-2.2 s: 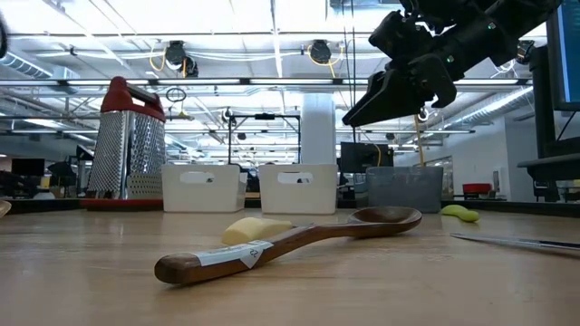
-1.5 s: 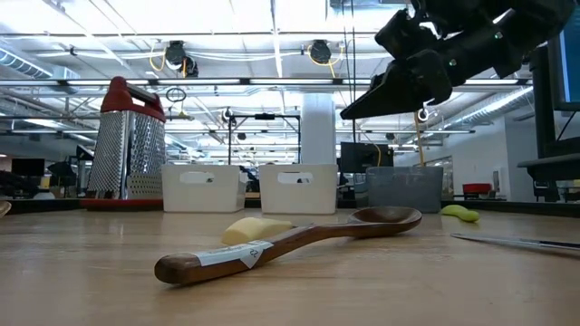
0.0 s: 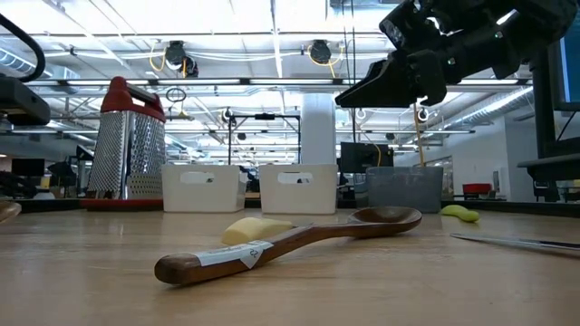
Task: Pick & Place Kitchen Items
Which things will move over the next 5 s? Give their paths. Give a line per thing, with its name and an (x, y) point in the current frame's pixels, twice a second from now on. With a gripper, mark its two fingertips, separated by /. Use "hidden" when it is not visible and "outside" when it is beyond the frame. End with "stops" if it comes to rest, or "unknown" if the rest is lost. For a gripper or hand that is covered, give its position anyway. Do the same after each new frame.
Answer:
knife with pale wooden handle: hidden hidden (37, 219) (80, 209) (89, 216) (89, 216) (105, 195) (203, 126) (256, 111) (285, 136) (284, 157)
robot's left gripper: outside outside outside (48, 195)/(50, 195) (68, 190)/(71, 190) (20, 217)/(39, 222) (63, 212)/(69, 212) (198, 124)/(202, 122) (253, 109)/(256, 106) (277, 143)/(280, 139) (267, 151)/(274, 143)
robot's right gripper: (346, 101)/(342, 99) (345, 100)/(342, 99) (345, 101)/(342, 98) (345, 101)/(342, 98) (348, 105)/(343, 103) (350, 111)/(346, 109) (349, 109)/(345, 107) (349, 109)/(345, 107) (359, 125)/(355, 127) (360, 127)/(357, 129) (362, 131)/(359, 132)

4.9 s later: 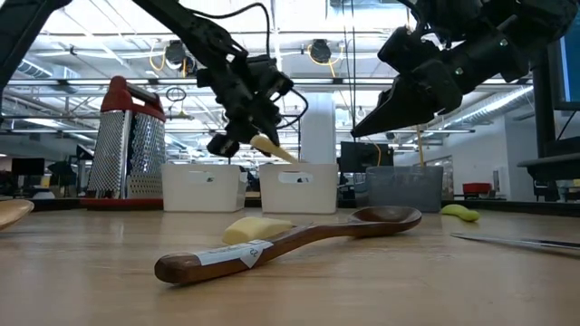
knife with pale wooden handle: (285, 157) (284, 160) (283, 163) (282, 167) (285, 164) (290, 175) (292, 179) stops
robot's left gripper: (269, 153)/(275, 145) (259, 157)/(267, 150) (264, 156)/(271, 149) (263, 162)/(271, 155) (278, 157)/(284, 150) (263, 167)/(276, 154) (280, 144)/(292, 126) (256, 146)/(269, 136) (245, 134)/(263, 124) (234, 128)/(253, 116) (243, 186)/(263, 174)

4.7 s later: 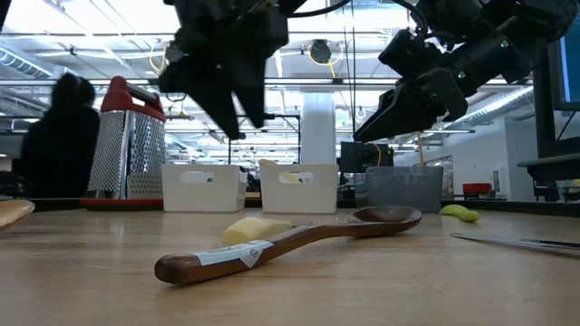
knife with pale wooden handle: (263, 230) (260, 227) (258, 224) (252, 218) (237, 196) (221, 174) (215, 146) (245, 107) (272, 131) (285, 150) (287, 156)
dark wooden spoon with label: (288, 242) (288, 242) (288, 242) (286, 242) (277, 245) (268, 247) (261, 249) stops
robot's left gripper: (238, 139)/(258, 127) (257, 206)/(278, 195) (265, 229)/(283, 222) (230, 231)/(235, 237) (213, 233)/(206, 240) (222, 225)/(222, 225) (172, 141)/(173, 141) (231, 99)/(235, 96) (267, 124)/(272, 120) (272, 139)/(278, 135) (271, 145)/(278, 140)
robot's right gripper: (365, 135)/(360, 134) (367, 138)/(362, 137) (367, 138)/(362, 137) (367, 138)/(362, 137) (370, 141)/(364, 140) (369, 141)/(365, 140) (375, 148)/(370, 148) stops

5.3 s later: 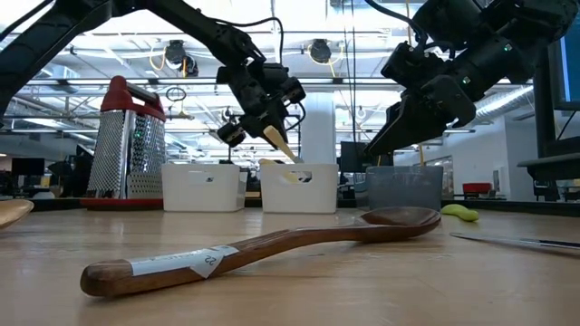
knife with pale wooden handle: (292, 156) (300, 168) (309, 179) stops
knife with pale wooden handle: (562, 245) (562, 245) (562, 245) (562, 245) (562, 245) (559, 246) (553, 247) (548, 248) (534, 247) (515, 244) (500, 243)
dark wooden spoon with label: (261, 249) (261, 249) (261, 249) (261, 249) (261, 249) (261, 249) (261, 249) (261, 249) (251, 251) (236, 253) (223, 255)
robot's left gripper: (278, 146)/(285, 141) (276, 148)/(290, 138) (277, 151)/(289, 140) (275, 141)/(280, 136) (284, 111)/(289, 109) stops
robot's right gripper: (375, 147)/(371, 148) (375, 148)/(371, 148) (379, 146)/(374, 150) (410, 135)/(399, 148) (470, 134)/(466, 150) outside outside (557, 247)/(538, 261) outside/(572, 281) (521, 275)/(520, 275) (508, 256)/(507, 255)

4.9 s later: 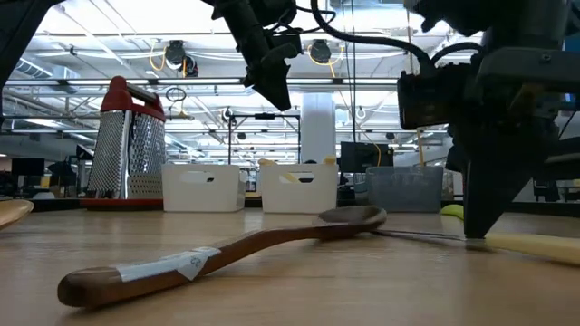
knife with pale wooden handle: (500, 243) (501, 243) (519, 243) (537, 236) (542, 230) (543, 229) (544, 227) (540, 226) (536, 226) (497, 205) (440, 174)
robot's left gripper: (285, 110)/(289, 109) (279, 114)/(283, 112) (278, 114)/(282, 112) (278, 114)/(282, 112) (278, 114)/(283, 112) (281, 113)/(285, 110) (286, 110)/(290, 108) (286, 110)/(290, 108) (286, 110)/(290, 108) (281, 103)/(285, 101) (261, 64)/(265, 61)
robot's right gripper: (514, 265)/(514, 265) (477, 177)/(476, 193) (522, 216)/(510, 239) (543, 235)/(528, 243) (537, 151)/(537, 164) (553, 170)/(557, 177) (565, 211)/(570, 213) (567, 233)/(571, 231) (571, 233)/(571, 232) (508, 196)/(507, 196) (432, 165)/(432, 166)

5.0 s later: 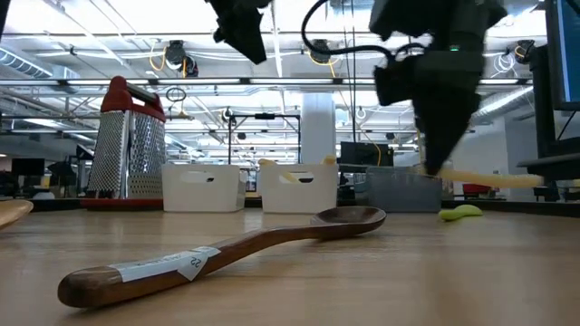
knife with pale wooden handle: (440, 174) (391, 142) (343, 110) (327, 130) (312, 161) (306, 176) stops
robot's left gripper: (261, 64)/(265, 61) (254, 55)/(258, 52) (247, 59)/(250, 56) (246, 59)/(249, 56) (246, 59)/(249, 57) (245, 60)/(249, 57) (244, 58)/(247, 55) (248, 52)/(251, 49) (253, 56)/(256, 53) (261, 69)/(262, 66) (245, 78)/(245, 74)
robot's right gripper: (432, 165)/(432, 166) (363, 122)/(365, 126) (339, 109)/(341, 113) (330, 136)/(333, 140) (319, 137)/(324, 144) (316, 115)/(321, 127) (339, 58)/(338, 71) (406, 78)/(400, 86) (459, 141)/(448, 146) (458, 179)/(441, 177) (471, 212)/(447, 209)

